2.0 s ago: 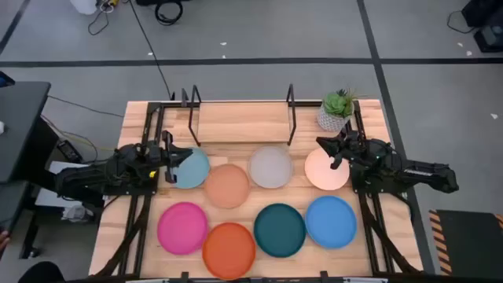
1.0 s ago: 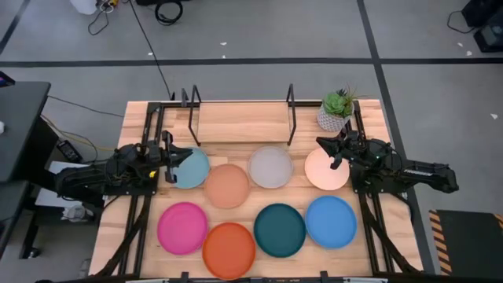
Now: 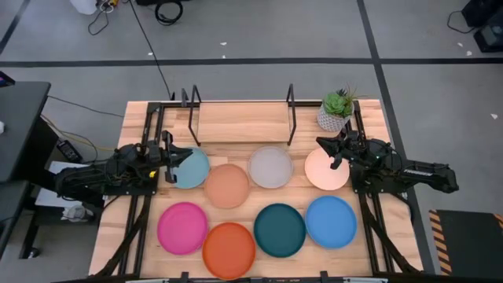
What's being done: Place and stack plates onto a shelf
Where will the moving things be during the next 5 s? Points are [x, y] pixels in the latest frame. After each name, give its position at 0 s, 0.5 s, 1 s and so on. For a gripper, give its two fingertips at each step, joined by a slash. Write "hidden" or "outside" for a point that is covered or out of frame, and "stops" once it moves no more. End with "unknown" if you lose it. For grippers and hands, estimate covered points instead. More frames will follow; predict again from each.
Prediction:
gray plate: [271, 167] [271, 167] [271, 167] [271, 167] [271, 167] [271, 167] [271, 167] [273, 165] [268, 164] [261, 137] [261, 128]
robot's left gripper: [193, 150]/[193, 152] [193, 150]/[193, 152] [190, 148]/[190, 150] [183, 143]/[183, 145] [192, 143]/[192, 145] [194, 142]/[195, 148] [200, 139]/[202, 147] [207, 150]/[207, 158] [208, 154]/[207, 163] stops
robot's right gripper: [316, 139]/[316, 138] [316, 139]/[317, 138] [321, 135]/[321, 134] [310, 146]/[310, 145] [291, 170]/[291, 167] [285, 185]/[283, 176] [285, 187]/[282, 180] [285, 185]/[285, 184] [281, 183]/[280, 183] [269, 158]/[269, 157] [271, 140]/[271, 139]

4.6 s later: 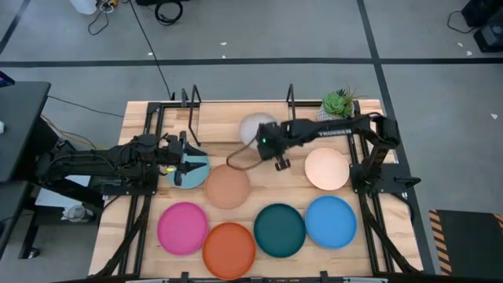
gray plate: [259, 131] [262, 127] [264, 123] [266, 120] [266, 120] [266, 120] hidden hidden hidden hidden hidden
salmon plate: [227, 186] [227, 186] [227, 186] [227, 186] [228, 185] [238, 174] [248, 151] [257, 129] [262, 121] stops
robot's right gripper: [268, 151]/[268, 150] [271, 141]/[271, 139] [265, 154]/[264, 148] [254, 196]/[249, 191] [247, 194]/[245, 191] [252, 190]/[252, 190] [256, 148]/[256, 147] [263, 139]/[263, 138] [262, 137]/[261, 132] [252, 134]/[253, 129] [244, 122]/[245, 117]

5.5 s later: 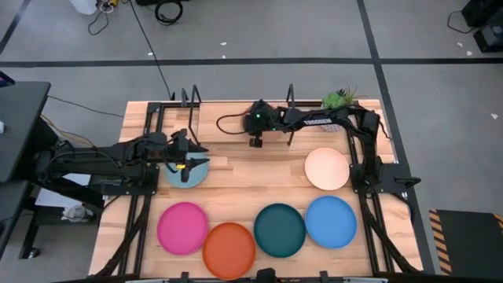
light blue plate: [187, 167] [187, 167] [187, 167] [188, 168] [190, 169] [191, 171] [217, 156] [242, 141] [251, 133] [259, 124] [262, 121]
robot's left gripper: [209, 151]/[210, 159] [205, 160]/[206, 168] [201, 179]/[202, 186] [197, 184]/[199, 191] [200, 182]/[202, 190] [201, 184]/[203, 190] [218, 198]/[218, 199] [235, 163]/[234, 163] [250, 142]/[250, 143] [253, 135]/[252, 137] [254, 133]/[252, 140]
robot's right gripper: [245, 127]/[246, 123] [251, 134]/[251, 129] [249, 162]/[248, 158] [251, 173]/[250, 169] [251, 175]/[251, 171] [253, 180]/[252, 176] [259, 179]/[258, 175] [268, 186]/[268, 182] [277, 179]/[278, 175] [282, 176]/[283, 172] [282, 176]/[283, 172]

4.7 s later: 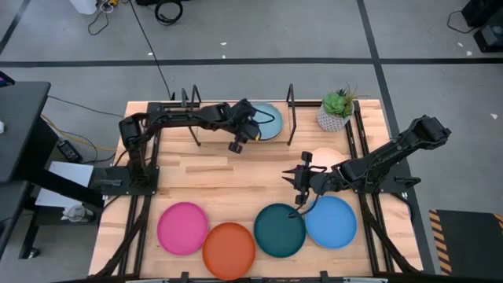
pale pink plate: [327, 169] [327, 169] [327, 169] [327, 169] [316, 169] [297, 168] [269, 149] [258, 128] [261, 119] stops
robot's left gripper: [255, 133]/[253, 138] [246, 154]/[243, 160] [246, 177]/[243, 183] [240, 168]/[237, 175] [228, 164]/[226, 171] [231, 163]/[228, 170] [222, 156]/[221, 164] [213, 157]/[212, 164] stops
robot's right gripper: [282, 176]/[283, 172] [283, 176]/[283, 172] [301, 181]/[303, 176] [307, 181]/[310, 175] [310, 184]/[312, 181] [303, 188]/[303, 188] [277, 170]/[277, 169] [265, 145]/[265, 145] [266, 140]/[266, 138] [259, 137]/[259, 132] [261, 134]/[261, 131]

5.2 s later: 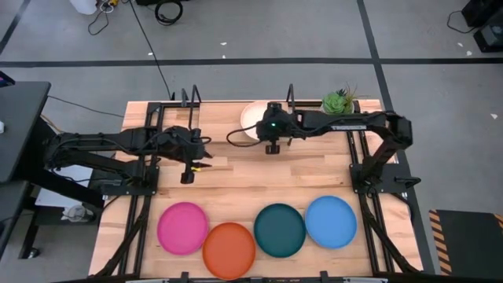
dark teal plate: [280, 230] [280, 230] [280, 230] [280, 230] [280, 230] [286, 230] [278, 209] [271, 197] [266, 196] [266, 196] [254, 159]
robot's left gripper: [212, 159]/[211, 167] [211, 186]/[210, 193] [224, 199]/[222, 206] [224, 197]/[223, 204] [224, 196]/[222, 203] [224, 194]/[223, 201] [236, 188]/[233, 195] [249, 182]/[244, 188] [253, 193]/[249, 197] [249, 201]/[248, 202] [242, 170]/[242, 172]
robot's right gripper: [260, 131]/[260, 127] [265, 167]/[265, 164] [274, 186]/[273, 182] [283, 205]/[281, 197] [285, 208]/[283, 200] [285, 208]/[285, 205] [277, 182]/[277, 182] [271, 175]/[271, 175] [268, 174]/[268, 174] [267, 170]/[267, 167] [283, 148]/[283, 142]

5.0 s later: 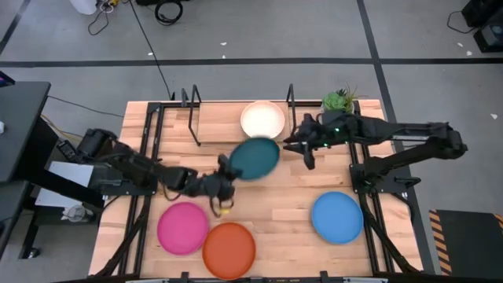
dark teal plate: [254, 159] [233, 117] [219, 119] stops
bright blue plate: [337, 218] [337, 218] [337, 218] [337, 218] [338, 218] [338, 218] [329, 219] [306, 214] [291, 205] [285, 200] [283, 198]
robot's left gripper: [242, 170]/[242, 172] [228, 131]/[228, 132] [218, 133]/[218, 136] [224, 137]/[225, 145] [234, 159]/[233, 167] [235, 158]/[234, 167] [236, 182]/[231, 190] [250, 186]/[246, 191] [263, 188]/[260, 192] [266, 188]/[263, 191] [268, 196]/[264, 199]
robot's right gripper: [283, 148]/[283, 142] [281, 158]/[281, 153] [279, 160]/[279, 154] [280, 161]/[280, 156] [308, 195]/[306, 190] [320, 202]/[317, 197] [321, 200]/[321, 200] [298, 189]/[298, 189] [294, 186]/[294, 186] [291, 180]/[291, 180] [288, 179]/[288, 179]

